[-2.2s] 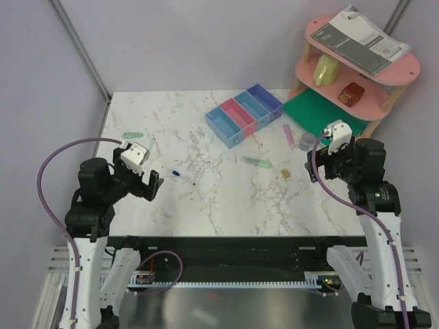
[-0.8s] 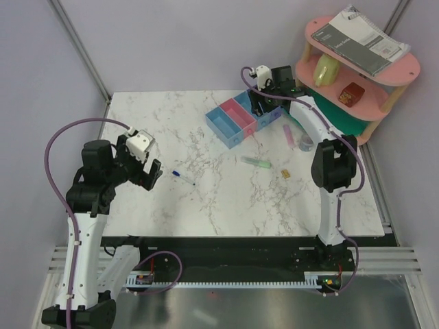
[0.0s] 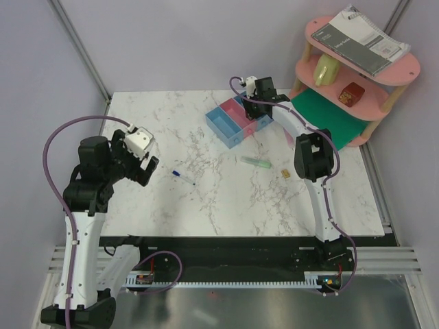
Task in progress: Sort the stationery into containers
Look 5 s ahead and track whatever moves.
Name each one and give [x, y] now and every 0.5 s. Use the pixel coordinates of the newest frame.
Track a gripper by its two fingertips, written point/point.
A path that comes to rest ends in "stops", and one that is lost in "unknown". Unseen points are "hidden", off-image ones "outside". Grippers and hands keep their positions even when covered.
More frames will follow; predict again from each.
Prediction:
four-compartment blue and pink organizer: [245, 116] [243, 122] [237, 126] [227, 131] [231, 129] stops
pink highlighter: [289, 136] hidden hidden hidden hidden hidden [292, 146] stops
robot's left gripper: [133, 148]/[155, 165] [134, 150]/[155, 167] [133, 151]/[155, 169] [135, 155]/[156, 173] [137, 158]/[157, 176] [140, 159]/[160, 177] [153, 157]/[170, 174] [188, 158]/[199, 178] [210, 148]/[219, 170] [228, 146]/[230, 168] [241, 150]/[239, 171]
robot's right gripper: [247, 116]/[252, 113] [247, 127]/[248, 127] [237, 132]/[238, 132] [228, 136]/[228, 136] [228, 132]/[232, 131] [222, 119]/[234, 115] [267, 131]/[280, 122] [277, 141]/[289, 133] [281, 141]/[293, 135] [283, 142]/[294, 136] [281, 144]/[288, 141]

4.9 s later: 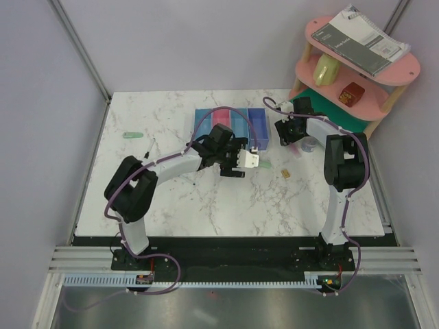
pink highlighter: [292, 146] [291, 151] [289, 156] [289, 147] [288, 140] [281, 125] [266, 121] [261, 117] hidden hidden [260, 129]
green highlighter: [256, 162] [256, 162] [256, 162] hidden hidden [253, 168] [247, 175] [244, 172] [246, 151] [248, 140] [254, 126]
robot's left gripper: [240, 149]/[238, 171] [249, 155]/[245, 175] [253, 159]/[249, 172] [259, 155]/[254, 168] [257, 161]/[253, 170] [255, 166]/[253, 170] [248, 176]/[245, 180] [245, 172]/[243, 177] [248, 146]/[248, 150] [246, 138]/[248, 142] [255, 123]/[258, 125]
robot's right gripper: [281, 144]/[289, 140] [281, 145]/[284, 143] [279, 150]/[282, 148] [279, 143]/[283, 141] [280, 140]/[284, 137] [275, 112]/[279, 110] [258, 114]/[262, 113] [253, 108]/[257, 107] [251, 120]/[258, 118] [261, 106]/[272, 104] [280, 117]/[295, 113]

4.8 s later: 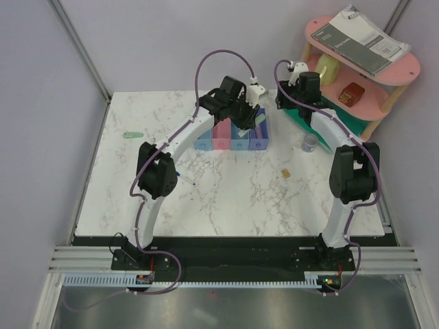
small clear round jar: [309, 143] [309, 143] [309, 143] [308, 143] [307, 143] [308, 141] [299, 126] [269, 104] [245, 109] [238, 114] [237, 117]
robot's left gripper: [251, 124]/[254, 127] [257, 127]/[261, 128] [257, 118]/[261, 118] [256, 120]/[260, 120] [256, 120]/[263, 121] [247, 126]/[255, 128] [217, 126]/[224, 136] [183, 145]/[189, 157] [178, 153]/[181, 169] [178, 158]/[180, 174] [178, 158]/[180, 174]
robot's right gripper: [276, 100]/[288, 98] [289, 133]/[308, 126] [302, 142]/[322, 136] [300, 147]/[318, 142] [299, 143]/[316, 138] [302, 141]/[315, 137] [299, 127]/[313, 123] [264, 100]/[277, 94] [240, 110]/[251, 103] [232, 116]/[243, 109] [234, 117]/[244, 110]

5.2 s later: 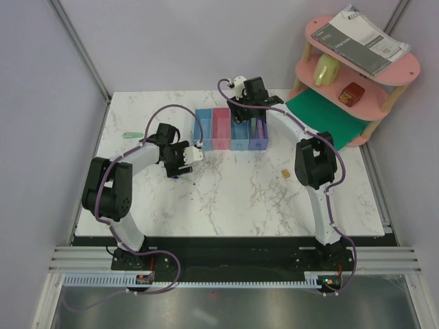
blue-capped white marker: [183, 180] [182, 180] [182, 180] [186, 173] [190, 164] [209, 121] [223, 119] [222, 118] [220, 123] [217, 128] [217, 128]
robot's left gripper: [178, 158]/[180, 174] [181, 151]/[183, 168] [179, 162]/[181, 179] [178, 175]/[179, 187] [181, 178]/[181, 178] [207, 121]/[207, 121] [227, 125]/[227, 125] [223, 119]/[223, 119] [219, 124]/[222, 125] [217, 122]/[224, 125] [193, 107]/[205, 117]
robot's right gripper: [234, 118]/[245, 111] [235, 119]/[246, 112] [233, 120]/[247, 111] [234, 110]/[249, 100] [264, 130]/[280, 120] [283, 170]/[298, 159] [279, 179]/[292, 170] [277, 175]/[285, 169] [280, 173]/[283, 171] [281, 178]/[288, 172] [285, 172]/[287, 171]

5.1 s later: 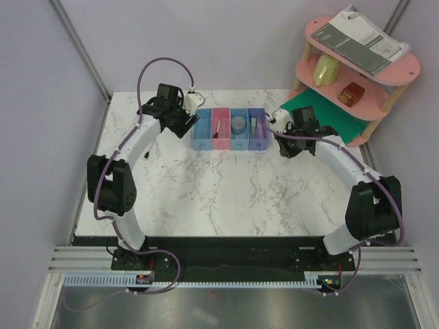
black-capped white marker: [150, 149] [150, 149] [150, 149] [153, 149] [154, 149] [155, 149] [156, 149] [158, 149] [169, 142] [205, 115] [228, 119]
robot's left gripper: [176, 120]/[186, 131] [146, 136]/[155, 147] [138, 143]/[147, 151] [144, 146]/[151, 153] [150, 142]/[157, 148] [155, 147]/[159, 151] [157, 148]/[158, 148] [160, 149]/[162, 150] [167, 150]/[167, 150] [215, 112]/[215, 112] [229, 115]/[229, 115]
robot's right gripper: [282, 153]/[284, 151] [252, 103]/[254, 101] [229, 107]/[230, 105] [209, 119]/[211, 118] [205, 125]/[206, 123] [201, 130]/[208, 120] [213, 119]/[225, 102] [242, 112]/[258, 95] [282, 117]/[303, 104] [280, 138]/[300, 127] [280, 153]/[298, 143]

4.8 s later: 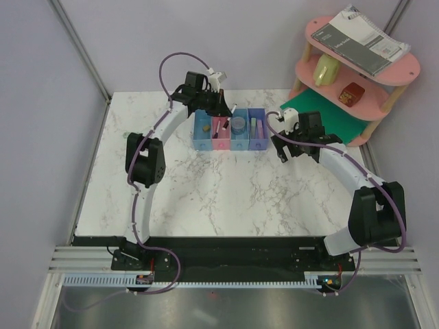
black-capped white marker: [230, 117] [223, 123] [222, 129] stops
small flat green cutter: [133, 135] [133, 135] [133, 135] [133, 135] [133, 135] [133, 135] [133, 135] hidden hidden [165, 155] [183, 136]
robot's left gripper: [231, 115]/[231, 115] [224, 121]/[226, 121] [213, 108]/[227, 115] [145, 105]/[155, 124] [135, 113]/[138, 132] [133, 124]/[134, 142] [134, 125]/[135, 142] [134, 132]/[134, 144] [134, 144]/[134, 144] [166, 155]/[166, 156] [186, 135]/[186, 136]
robot's right gripper: [278, 154]/[297, 143] [281, 152]/[299, 142] [284, 150]/[303, 139] [284, 149]/[303, 138] [284, 150]/[303, 139] [284, 151]/[303, 141] [284, 152]/[303, 141] [284, 149]/[303, 139] stops

